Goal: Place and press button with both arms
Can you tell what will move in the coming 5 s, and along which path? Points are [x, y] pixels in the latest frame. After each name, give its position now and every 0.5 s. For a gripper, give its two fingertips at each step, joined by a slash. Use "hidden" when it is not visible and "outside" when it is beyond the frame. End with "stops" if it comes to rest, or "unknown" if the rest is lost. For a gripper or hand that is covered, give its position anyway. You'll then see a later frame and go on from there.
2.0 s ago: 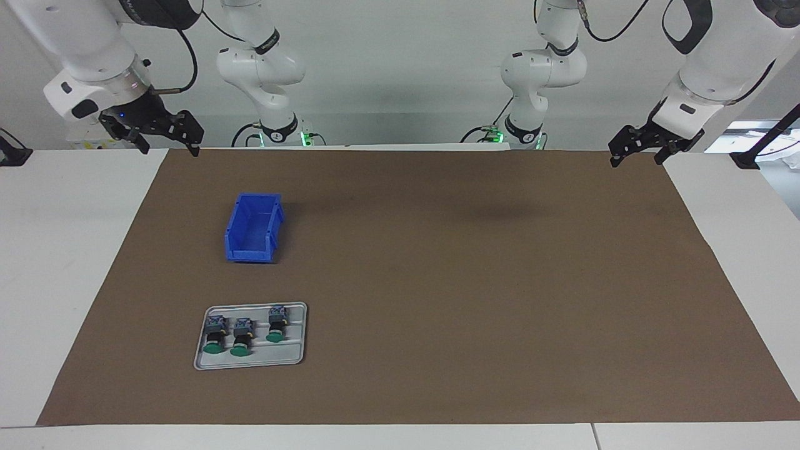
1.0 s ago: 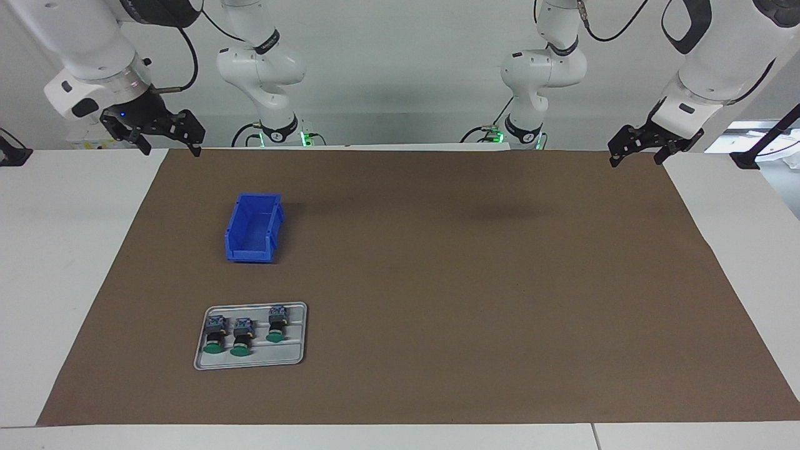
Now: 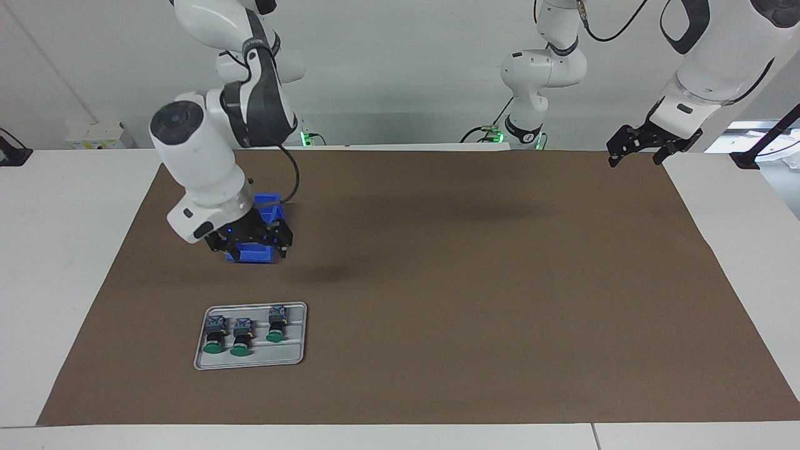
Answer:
green push button: [278, 324] [278, 324] [278, 324] [278, 324] [282, 321] [331, 276] [395, 239] [419, 234] [435, 237] stops
robot's right gripper: [237, 252]/[280, 249] [254, 302]/[294, 296] [258, 318]/[294, 311] [262, 321]/[294, 314] [273, 317]/[288, 314] [318, 271]/[335, 272] [396, 228]/[409, 235] [426, 223]/[432, 234] [439, 233]/[442, 245] [443, 232]/[447, 249] [434, 226]/[443, 254]

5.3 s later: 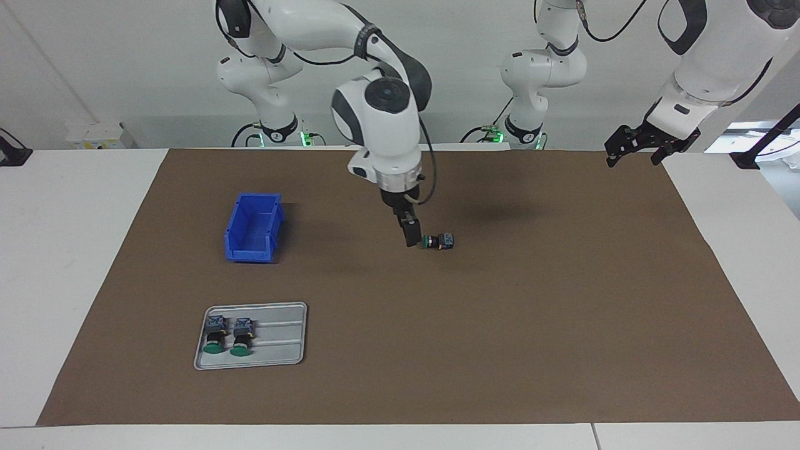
robot's left gripper: [613, 163]/[654, 161] [584, 172]/[621, 162] [536, 189]/[566, 172] [493, 216]/[514, 191] [458, 238]/[468, 210] [443, 249]/[448, 220] [435, 255]/[438, 227] [435, 256]/[436, 234] [434, 253]/[435, 241] [434, 253]/[434, 243] [443, 253]/[443, 242]
robot's right gripper: [396, 214]/[409, 244] [268, 181]/[295, 205] [170, 152]/[211, 162] [166, 158]/[209, 163] [161, 159]/[207, 161] stops

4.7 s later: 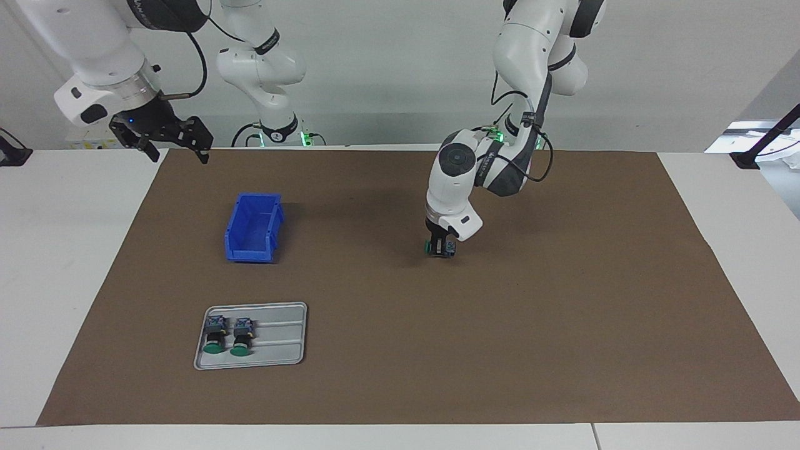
green push button: [440, 248] [458, 246] [474, 250] [476, 251] [475, 251] [482, 243] [475, 246] [469, 249] [459, 250] [454, 254] [453, 257]
robot's left gripper: [434, 254]/[435, 244] [453, 252]/[453, 242] [471, 256]/[470, 245] [474, 259]/[472, 247] [472, 257]/[470, 246] [481, 248]/[480, 238] [474, 255]/[472, 244] [470, 258]/[467, 248] [459, 255]/[456, 245] [453, 262]/[449, 251] [453, 264]/[450, 253]

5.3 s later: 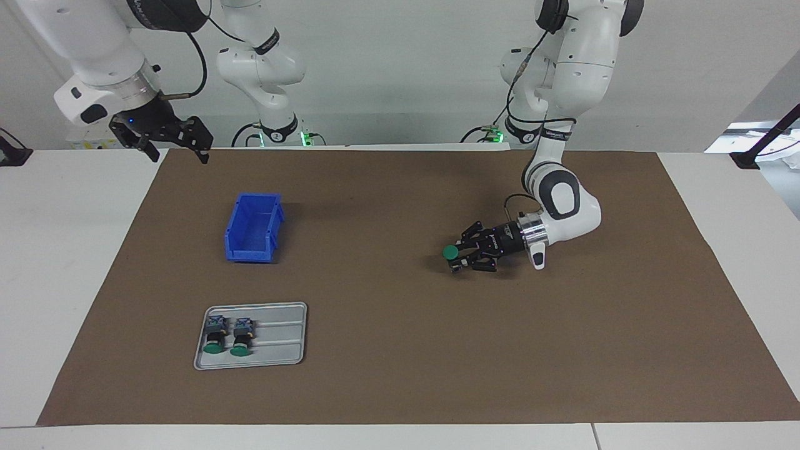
robot's left gripper: [453, 264]/[450, 254] [453, 266]/[450, 255] [446, 265]/[443, 255] [445, 265]/[441, 255] [446, 266]/[442, 255] [455, 273]/[448, 254] [459, 275]/[449, 247] [466, 267]/[456, 240] [485, 254]/[479, 228] [492, 244]/[494, 221] [500, 243]/[513, 223]

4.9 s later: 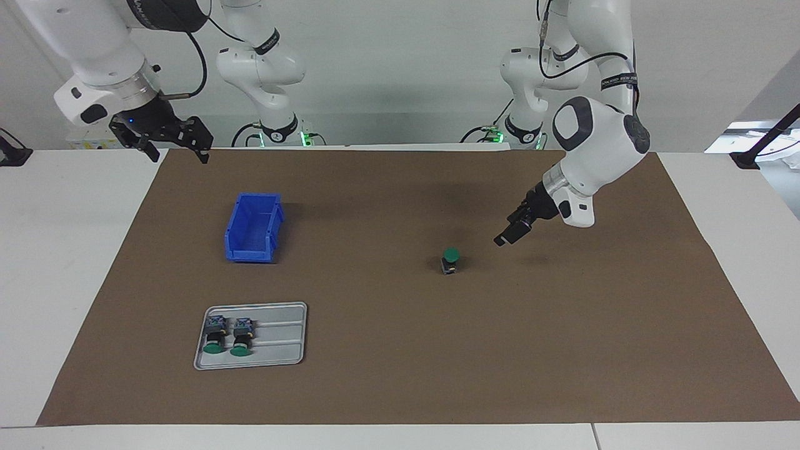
robot's left gripper: [499, 243]/[510, 223] [486, 237]/[507, 224] [469, 243]/[478, 239] [458, 250]/[459, 249] [451, 251]/[452, 251] [452, 253]/[452, 253] [452, 254]/[452, 254] [454, 252]/[469, 247] [473, 243]/[503, 233] [546, 219]/[579, 212] [575, 188]/[612, 183]
robot's right gripper: [159, 158]/[205, 160] [159, 158]/[205, 160] [159, 158]/[205, 160] [159, 158]/[205, 160] [159, 158]/[205, 160] [159, 158]/[205, 160] [159, 158]/[205, 160] [159, 158]/[205, 160] [159, 158]/[205, 160] [159, 158]/[205, 160] [209, 163]/[254, 158]

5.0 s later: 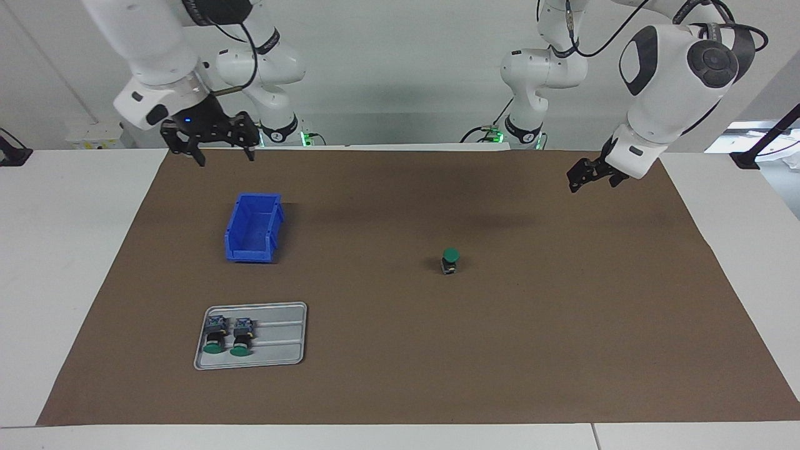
green push button: [450, 260] [450, 260] [450, 260] [450, 260] [450, 260] [450, 260] [450, 260] [439, 258] [423, 256] [326, 229] [256, 209]
robot's left gripper: [575, 190]/[612, 184] [587, 164]/[624, 158] [595, 162]/[632, 156] [612, 162]/[648, 154] [610, 162]/[646, 154] [614, 160]/[652, 153] stops
robot's right gripper: [203, 162]/[249, 158] [360, 184]/[403, 180] [444, 230]/[481, 226] [439, 253]/[473, 247] [431, 260]/[464, 253] [433, 261]/[458, 255] [435, 260]/[457, 254] [441, 259]/[453, 256] [416, 255]/[430, 252] [302, 220]/[316, 218] [240, 208]/[254, 206]

